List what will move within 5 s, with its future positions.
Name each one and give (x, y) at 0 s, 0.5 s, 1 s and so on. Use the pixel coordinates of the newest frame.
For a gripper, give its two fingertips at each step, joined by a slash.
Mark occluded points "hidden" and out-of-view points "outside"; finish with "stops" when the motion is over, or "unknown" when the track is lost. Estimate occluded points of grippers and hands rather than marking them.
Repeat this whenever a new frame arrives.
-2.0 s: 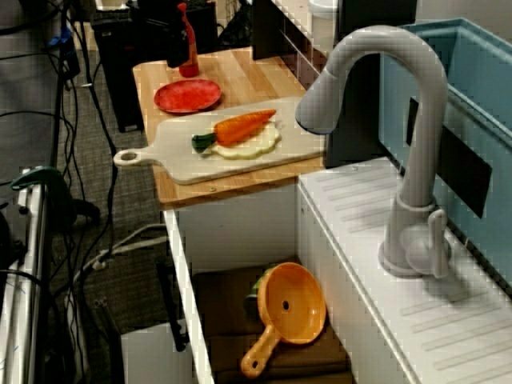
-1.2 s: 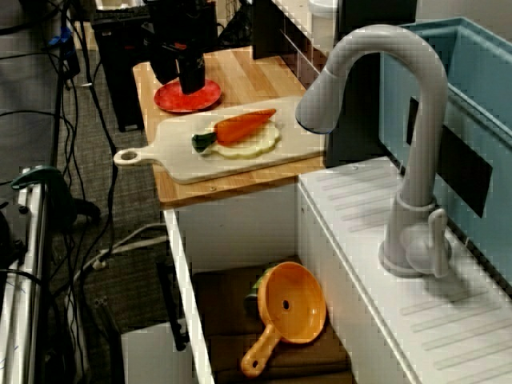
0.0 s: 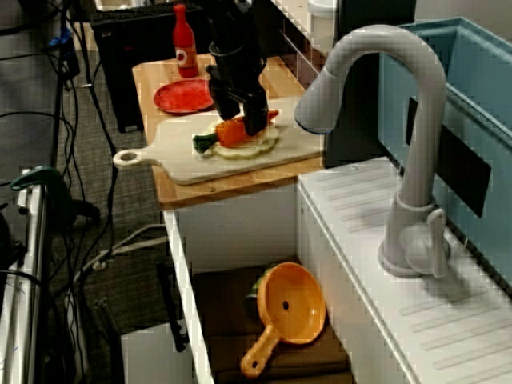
orange toy carrot: (235, 130) (229, 114) (222, 98) (213, 85) (192, 82) (170, 88) (171, 94) stops
black robot gripper: (229, 117)/(256, 132) (224, 104)/(249, 117) (219, 91)/(242, 102) (211, 80)/(232, 89) (192, 79)/(210, 88) (170, 82)/(187, 92) (164, 85)/(184, 94) (168, 80)/(190, 89) (177, 66)/(200, 73) (162, 76)/(184, 85) (154, 85)/(176, 94)

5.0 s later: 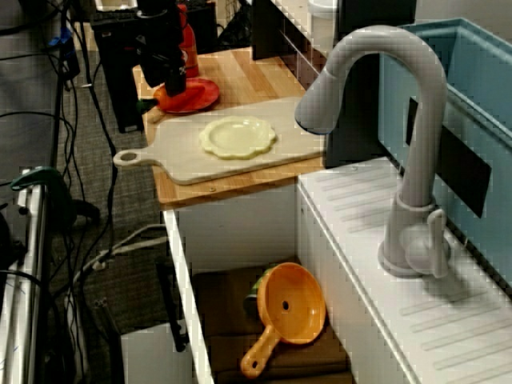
orange toy carrot: (172, 97) (172, 97) (172, 97) (173, 92) (180, 70) (187, 48) (187, 31) (190, 41) (196, 68) (203, 96) (214, 122)
black robot gripper: (154, 85)/(176, 94) (158, 84)/(179, 93) (159, 94)/(181, 104) (164, 90)/(182, 100) (173, 68)/(190, 78) (181, 47)/(199, 55) (181, 31)/(200, 39) (183, 41)/(203, 49) (188, 67)/(210, 76) (192, 93)/(217, 104) (202, 120)/(227, 130)

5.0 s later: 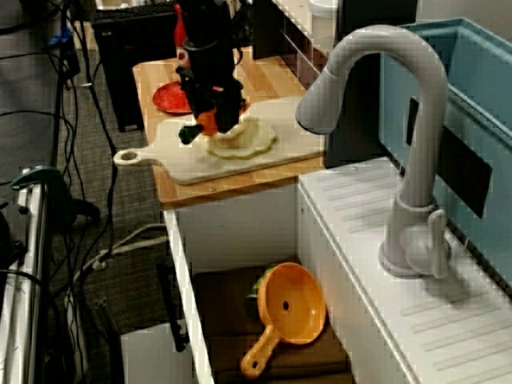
orange toy carrot: (214, 122) (214, 129) (213, 129) (223, 132) (227, 133) stops
black robot gripper: (202, 120)/(227, 130) (198, 129)/(230, 141) (194, 115)/(226, 124) (182, 101)/(215, 107) (174, 90)/(206, 94) (170, 80)/(200, 86) (166, 70)/(194, 77) (164, 65)/(192, 72) (157, 44)/(183, 52) (153, 32)/(181, 39) (154, 24)/(183, 31)

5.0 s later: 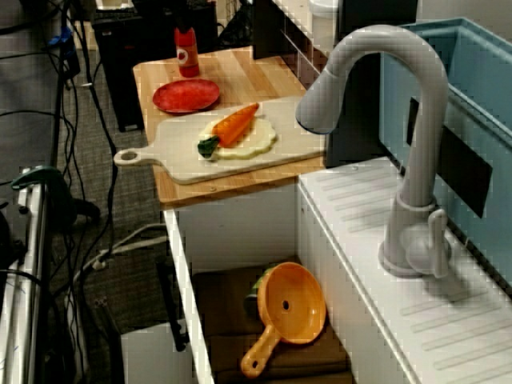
black robot gripper: (154, 24)/(183, 31) (152, 25)/(181, 33) (151, 23)/(180, 30) (153, 20)/(181, 27) (157, 21)/(184, 26) (162, 21)/(188, 26) (164, 22)/(190, 26) (167, 19)/(192, 22) (169, 18)/(194, 21) stops

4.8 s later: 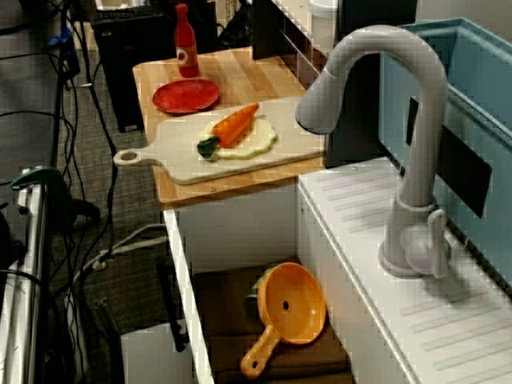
red ketchup bottle: (186, 45) (189, 46) (193, 47) (202, 49) (216, 52) (231, 58) (244, 61) (250, 64) (256, 72) (254, 73) (251, 73)
black robot gripper: (171, 18)/(196, 20) (175, 18)/(196, 20) (179, 18)/(197, 20) (189, 19)/(206, 21) (204, 21)/(221, 23) (220, 26)/(237, 29) (232, 29)/(250, 32) (238, 32)/(256, 34) (243, 40)/(263, 42) (239, 39)/(264, 42) (235, 39)/(264, 42)

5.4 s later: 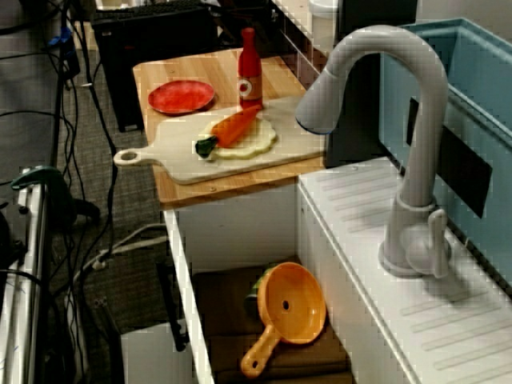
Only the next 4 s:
black robot gripper: (232, 38)/(265, 42) (229, 33)/(263, 37) (221, 31)/(256, 34) (212, 28)/(247, 29) (207, 43)/(243, 45) (204, 64)/(239, 67) (200, 86)/(236, 89) (203, 104)/(238, 107) (210, 117)/(245, 122)

